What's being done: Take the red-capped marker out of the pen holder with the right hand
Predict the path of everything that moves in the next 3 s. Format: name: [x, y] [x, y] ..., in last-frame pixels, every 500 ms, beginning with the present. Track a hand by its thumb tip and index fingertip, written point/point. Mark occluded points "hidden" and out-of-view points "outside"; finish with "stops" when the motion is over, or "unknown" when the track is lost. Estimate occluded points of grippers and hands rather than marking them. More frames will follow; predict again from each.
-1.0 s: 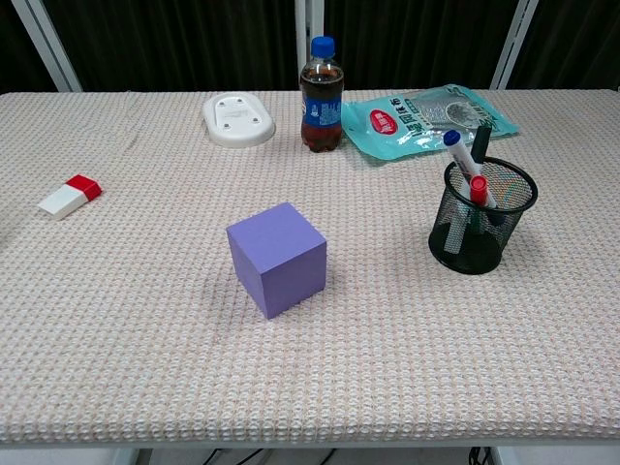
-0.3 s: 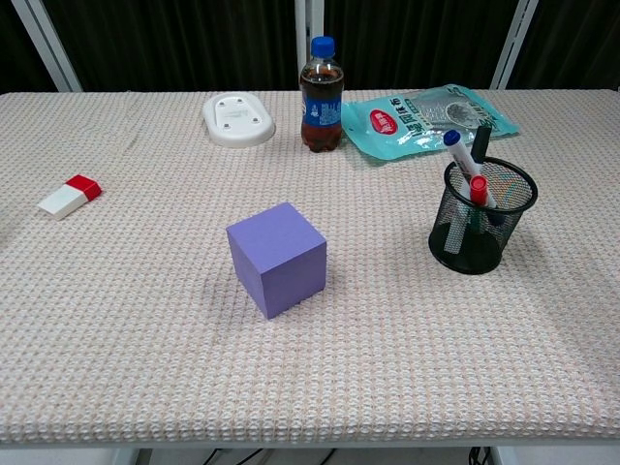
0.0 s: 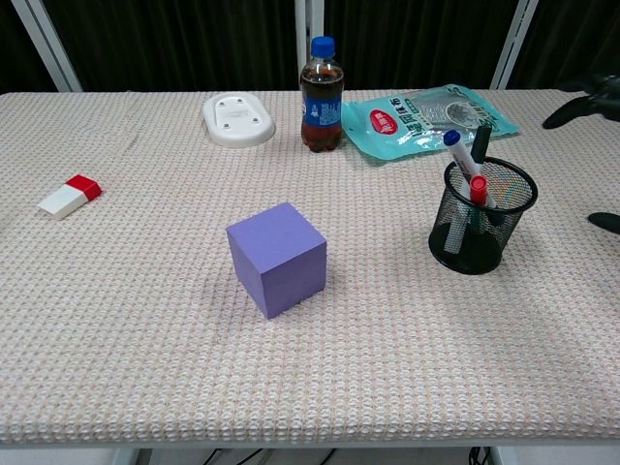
red-capped marker: [477, 209] [477, 209] [477, 209] [478, 209] [477, 196] [556, 114] [608, 130]
blue-capped white marker: [476, 180] [476, 180] [476, 180] [478, 178] [474, 178] [490, 179] [493, 179]
right robot hand: [589, 218]/[544, 126] [531, 219]/[505, 164] [493, 212]/[481, 176] [482, 203]/[474, 180] [491, 192]/[481, 169] outside outside

